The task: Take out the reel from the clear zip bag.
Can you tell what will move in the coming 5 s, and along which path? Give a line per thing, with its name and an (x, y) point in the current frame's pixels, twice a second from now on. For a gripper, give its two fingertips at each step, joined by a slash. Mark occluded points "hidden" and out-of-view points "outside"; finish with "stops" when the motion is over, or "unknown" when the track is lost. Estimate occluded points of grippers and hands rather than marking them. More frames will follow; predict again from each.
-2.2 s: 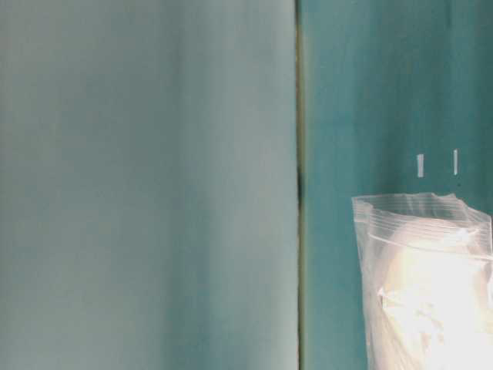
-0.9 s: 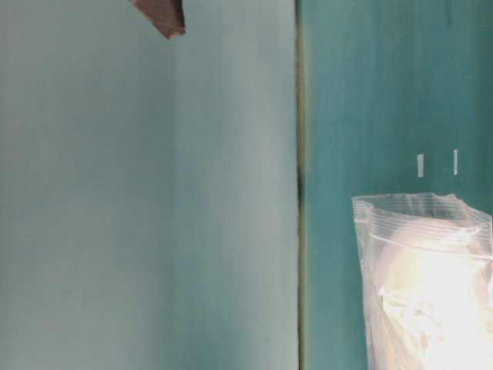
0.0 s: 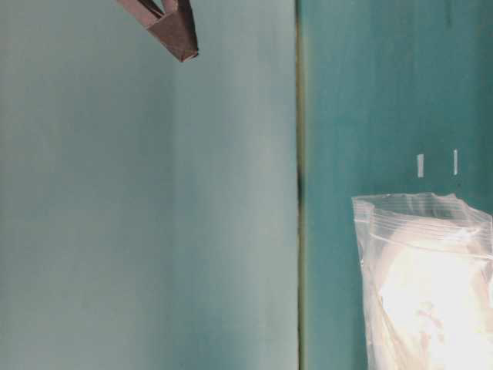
black robot gripper: (184, 60)/(196, 54) (184, 60)/(196, 54) (184, 60)/(197, 54) (184, 60)/(198, 54) (185, 61)/(198, 54) (200, 66)/(213, 59) (264, 96)/(275, 87) (340, 148)/(364, 116) (387, 182)/(414, 137) (402, 204)/(428, 160) (394, 228)/(425, 189)

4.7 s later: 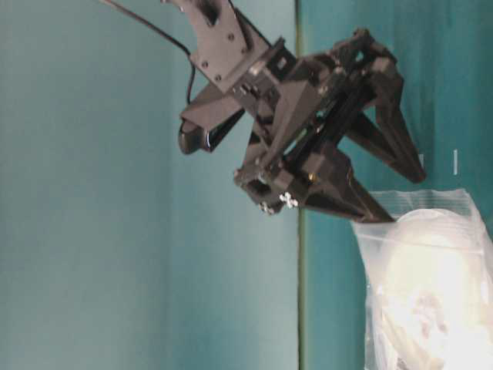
white component reel: (430, 315) (429, 318) (428, 326) (428, 334) (428, 338) (428, 340) (432, 339) (434, 325) (436, 308) (438, 284) (439, 230)
black robot gripper: (394, 221)/(423, 180) (395, 233)/(426, 196) (402, 251)/(429, 214) (413, 247)/(431, 225) (416, 246)/(431, 229) (416, 248)/(431, 232) (419, 248)/(433, 232) (420, 232)/(430, 218) (419, 212)/(426, 202) (419, 185)/(422, 178) (421, 131)/(424, 124)

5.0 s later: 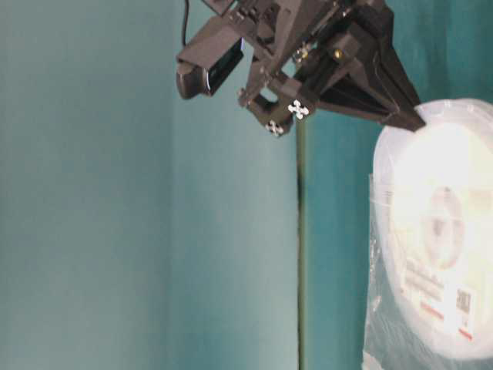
white component reel: (439, 227) (437, 176) (437, 132) (433, 99) (429, 65) (430, 48) (432, 42) (435, 35) stops
black robot gripper: (421, 127)/(424, 120) (417, 81)/(420, 74) (415, 38)/(418, 31) (405, 8)/(409, 3) outside outside outside outside outside outside outside

